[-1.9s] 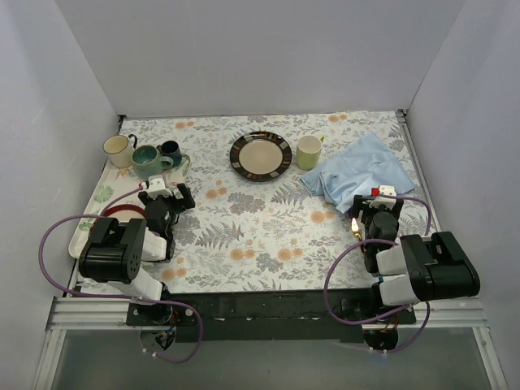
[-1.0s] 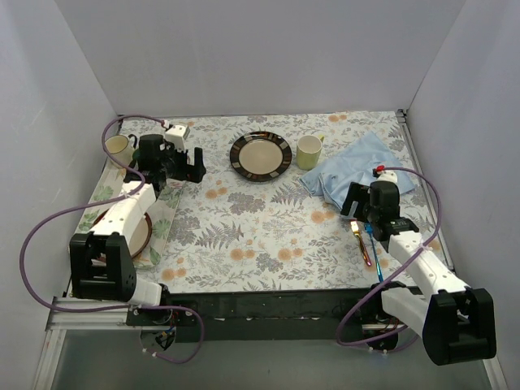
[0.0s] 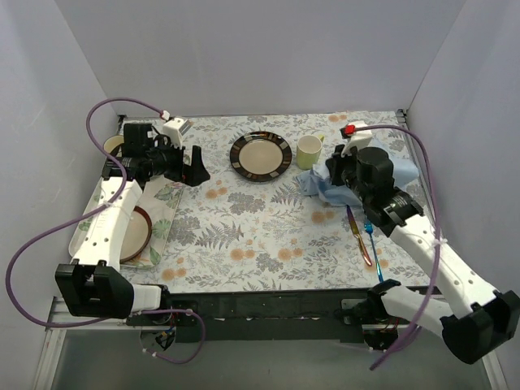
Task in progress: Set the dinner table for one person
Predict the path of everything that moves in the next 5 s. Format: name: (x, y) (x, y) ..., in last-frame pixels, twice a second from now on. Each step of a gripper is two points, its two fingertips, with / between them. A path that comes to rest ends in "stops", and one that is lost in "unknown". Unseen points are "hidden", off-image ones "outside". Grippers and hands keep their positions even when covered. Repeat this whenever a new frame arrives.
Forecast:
light blue cloth placemat: (357, 174) (311, 207) (284, 223) (282, 223) (282, 223) (282, 221) (282, 209) (286, 171) (238, 158) (260, 154) (261, 152)
robot's left gripper: (187, 167)/(210, 176) (184, 154)/(208, 165) (186, 174)/(208, 185) (191, 181)/(212, 191) (212, 201)/(230, 215) (218, 207)/(235, 225) (223, 179)/(241, 200) (221, 149)/(242, 171) (205, 153)/(231, 170) (211, 189)/(234, 205) (220, 203)/(234, 220)
robot's right gripper: (328, 160)/(328, 160) (234, 200)/(234, 200) (202, 218)/(212, 204) (254, 222)/(272, 206) (348, 210)/(369, 218) (353, 220)/(354, 220) (330, 143)/(330, 143) (262, 90)/(262, 90) (248, 76)/(248, 76) (264, 95)/(264, 95) (276, 95)/(276, 95)

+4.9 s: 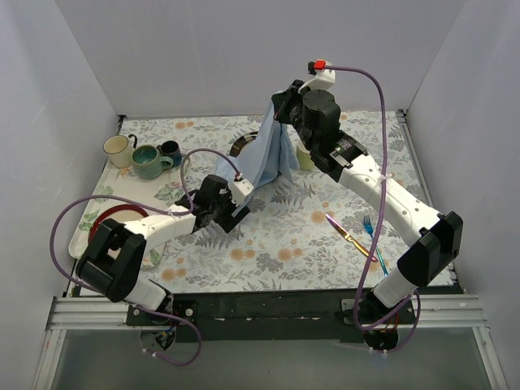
light blue cloth placemat: (262, 153) (256, 144) (250, 135) (249, 151) (246, 172) (252, 220) (259, 238) stops
robot's left gripper: (220, 202)/(236, 220) (225, 206)/(226, 207) (158, 104)/(159, 104) (149, 109)/(151, 110) (151, 142)/(152, 143) (148, 185)/(150, 186) (182, 199)/(183, 200) (191, 197)/(196, 200) (175, 186)/(197, 193) (186, 218)/(193, 220) (187, 214)/(192, 216)
robot's right gripper: (275, 96)/(275, 96) (286, 96)/(286, 96) (320, 85)/(320, 85) (338, 100)/(338, 100) (328, 131)/(328, 131) (343, 173)/(343, 173) (324, 190)/(324, 190) (312, 185)/(319, 184) (321, 192)/(338, 191) (326, 230)/(334, 230) (331, 237)/(332, 237)

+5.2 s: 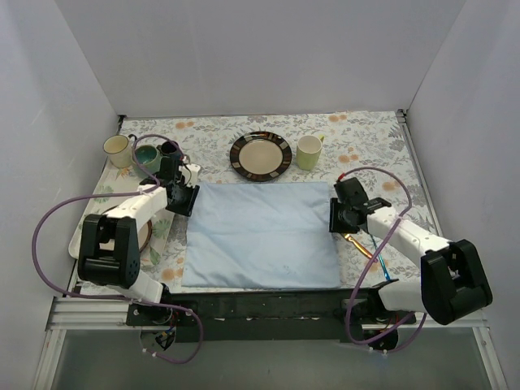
dark-rimmed dinner plate: (261, 156) (261, 156) (261, 156) (261, 156) (261, 156) (261, 156) (261, 156) (261, 156) (262, 156) (261, 155) (250, 167)
robot's left gripper: (182, 210)/(190, 213) (202, 193)/(203, 193) (196, 191)/(197, 191) (188, 188)/(194, 190) (183, 219)/(189, 221) (183, 236)/(188, 238) (187, 178)/(209, 183) (215, 157)/(233, 152) (237, 159)/(241, 157) (236, 155)/(236, 154) (227, 154)/(228, 153)
robot's right gripper: (331, 229)/(339, 230) (318, 196)/(318, 196) (323, 198)/(323, 198) (330, 193)/(330, 193) (323, 182)/(332, 181) (325, 185)/(332, 186) (336, 159)/(346, 160) (341, 168)/(352, 168) (345, 166)/(356, 167) (349, 168)/(361, 168) (350, 171)/(361, 171)

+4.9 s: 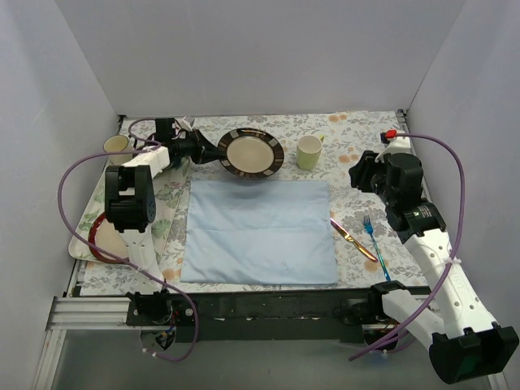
dark-rimmed dinner plate: (250, 153) (249, 205) (253, 220) (257, 228) stops
iridescent gold knife: (351, 238) (351, 238) (351, 238) (351, 238) (351, 238) (351, 238) (351, 238) (351, 239) (353, 240) (358, 228) (362, 201)
robot's left gripper: (226, 155)/(226, 154) (223, 197)/(224, 196) (226, 224)/(226, 223) (233, 214)/(234, 214) (224, 212)/(239, 208) (201, 177)/(223, 183) (196, 188)/(218, 196) stops
robot's right gripper: (351, 169)/(362, 169) (350, 172)/(361, 173) (350, 173)/(361, 173) (350, 175)/(361, 175) (345, 184)/(360, 184) (340, 218)/(355, 212) (348, 252)/(359, 237) (352, 254)/(362, 239) (357, 246)/(358, 243) (362, 237)/(364, 235) (363, 212)/(366, 211)

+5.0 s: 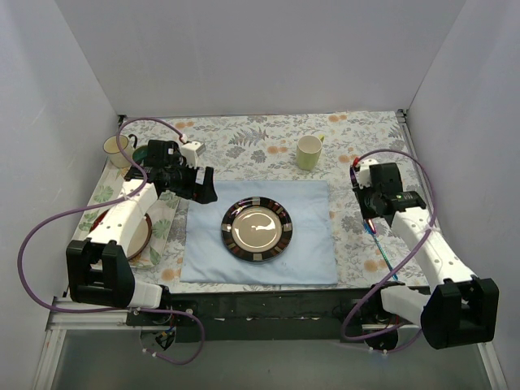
iridescent gold knife: (362, 200) (320, 230) (315, 238) stops
blue metallic fork: (380, 248) (380, 248) (380, 248) (380, 248) (380, 248) (380, 248) (380, 248) (364, 244) (289, 205) (218, 225) (206, 234)
robot's left gripper: (195, 190)/(217, 198) (193, 190)/(216, 198) (193, 190)/(215, 197) (193, 190)/(215, 197) (193, 190)/(215, 198) (193, 191)/(215, 198) (194, 192)/(216, 199) (194, 192)/(216, 200) (191, 175)/(213, 184) (161, 174)/(189, 180) (160, 175)/(188, 181)
robot's right gripper: (363, 210)/(366, 209) (319, 239)/(322, 239) (313, 246)/(316, 247) (309, 247)/(312, 247) (303, 237)/(318, 238) (351, 200)/(376, 203) (369, 233)/(385, 234) (375, 236)/(375, 236) (322, 175)/(322, 175) (196, 212)/(196, 212) (207, 221)/(207, 221)

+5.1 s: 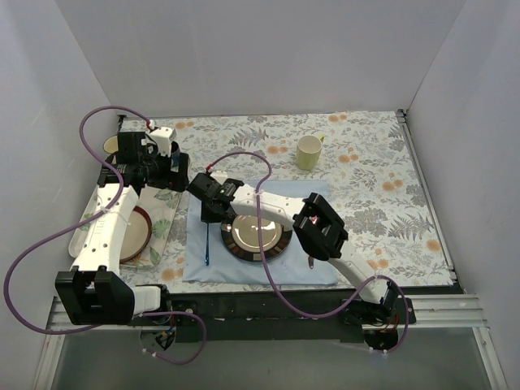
robot's left gripper: (160, 176)/(188, 182) (160, 176)/(188, 182) (163, 180)/(190, 187) (172, 221)/(193, 226) (174, 237)/(195, 245) (173, 238)/(194, 247) (173, 238)/(195, 248) (172, 229)/(197, 239) (172, 229)/(197, 239) (172, 229)/(197, 239) (173, 221)/(198, 231)
robot's right gripper: (209, 221)/(209, 221) (209, 221)/(213, 221) (203, 213)/(213, 212) (309, 196)/(319, 195) (326, 207)/(333, 207) (327, 202)/(327, 202) (329, 202)/(335, 202) (321, 219)/(321, 219) (316, 233)/(316, 233) (316, 232)/(316, 232) (319, 177)/(340, 171)

